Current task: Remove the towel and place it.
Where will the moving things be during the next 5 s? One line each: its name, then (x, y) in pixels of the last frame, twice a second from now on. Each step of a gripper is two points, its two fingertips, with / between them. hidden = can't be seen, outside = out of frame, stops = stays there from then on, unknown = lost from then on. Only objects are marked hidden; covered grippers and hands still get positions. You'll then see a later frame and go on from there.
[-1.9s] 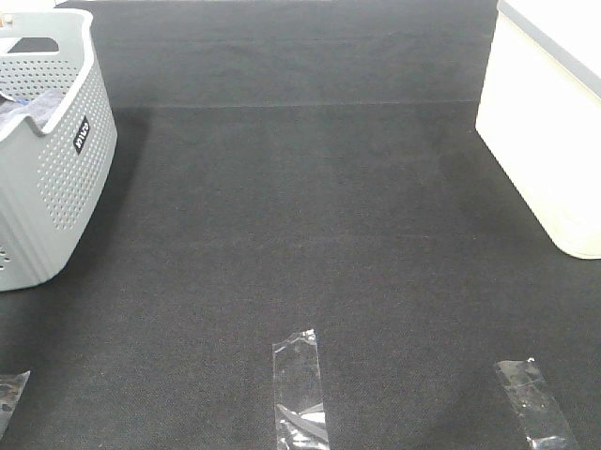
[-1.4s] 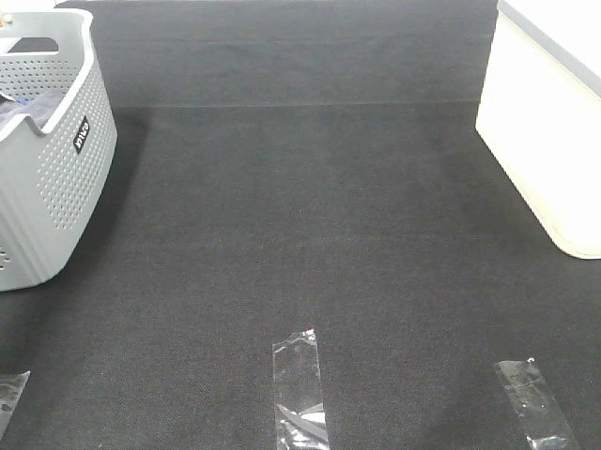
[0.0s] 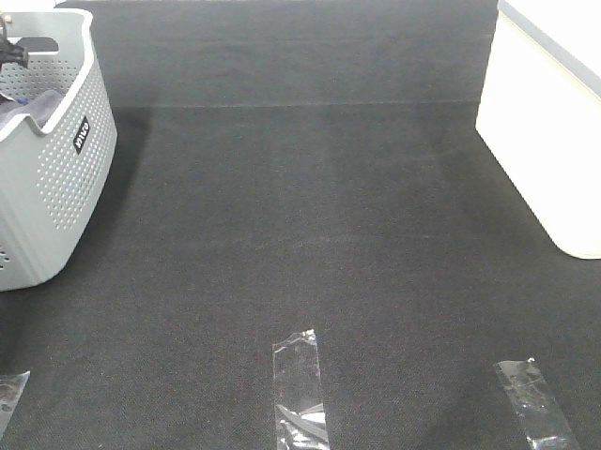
grey towel: (23, 114) (23, 114) (22, 112) (21, 95) (43, 58) (97, 48) (150, 64) (203, 81) (244, 94) (254, 98) (257, 102)
right gripper: outside outside outside outside outside outside outside (411, 146)/(444, 98) (373, 177)/(404, 134) (343, 189)/(375, 158) (336, 188)/(348, 178)

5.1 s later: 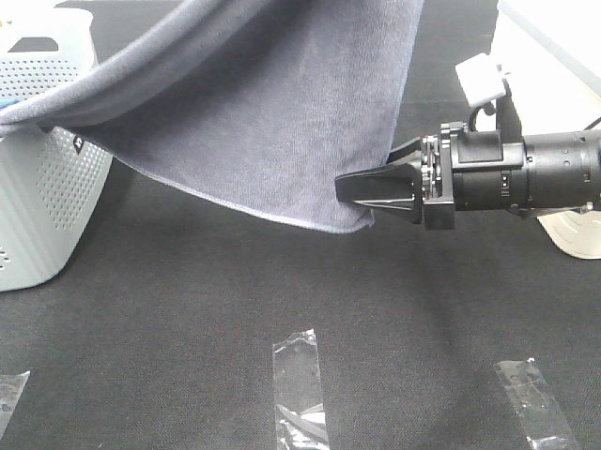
grey towel: (258, 103) (256, 85) (254, 67) (226, 85) (262, 83) (314, 76) (323, 75) (336, 92) (345, 154) (350, 253) (352, 295)
left gripper: outside outside outside outside outside outside (206, 21)/(212, 21) (214, 46)/(221, 46) (216, 148)/(224, 148) (210, 313)/(221, 313) (195, 388)/(223, 388)
right gripper: (335, 188)/(340, 184) (367, 120)/(370, 114) (398, 52)/(400, 45) outside outside outside outside (485, 58)/(491, 60) (515, 147)/(522, 150) (571, 315)/(580, 317) outside

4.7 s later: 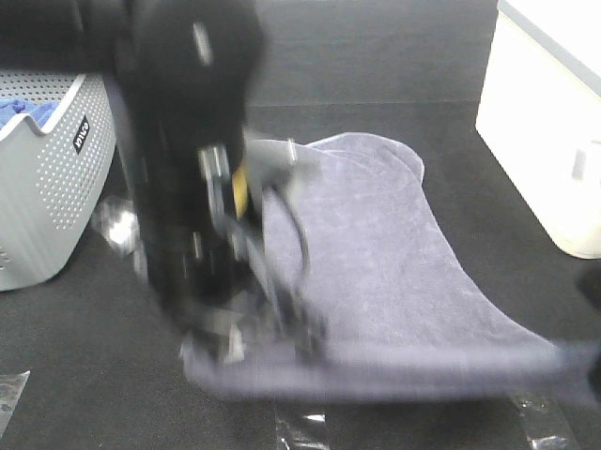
grey towel: (352, 286) (352, 300) (352, 314) (351, 324) stops
left gripper: (208, 368)/(220, 368) (188, 398)/(225, 398) (168, 429)/(231, 429) (159, 400)/(237, 401) (172, 250)/(243, 252) (183, 165)/(246, 166) (192, 158)/(246, 155) (192, 164)/(246, 162) stops
right gripper: (590, 370)/(599, 373) outside outside outside outside (449, 102)/(484, 110) (394, 108)/(423, 108) (390, 140)/(416, 138) (388, 159)/(410, 160) (383, 152)/(413, 151) (389, 153)/(420, 148)

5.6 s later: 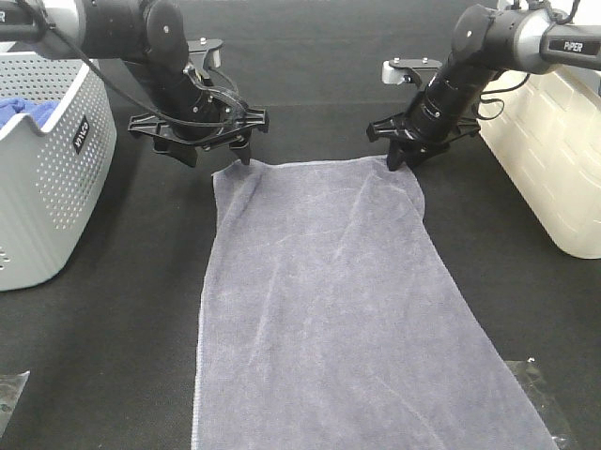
grey towel: (347, 324) (349, 321) (349, 321) (349, 321) (349, 321) (355, 298) (358, 282) (354, 283) (355, 292) stops
left gripper: (193, 167)/(247, 164) (193, 168)/(244, 166) (195, 181)/(244, 177) (205, 180)/(242, 178) (220, 181)/(227, 181) (211, 120)/(217, 119) (209, 99)/(215, 97) (211, 114)/(217, 112) (207, 118)/(218, 115) (188, 67)/(216, 62) outside
right gripper: (393, 170)/(409, 167) (410, 154)/(417, 152) (415, 155)/(421, 153) (415, 155)/(421, 153) (415, 155)/(421, 153) (412, 104)/(417, 103) (407, 73)/(412, 73) (397, 97)/(403, 97) (393, 103)/(404, 102) (397, 88)/(424, 85) outside

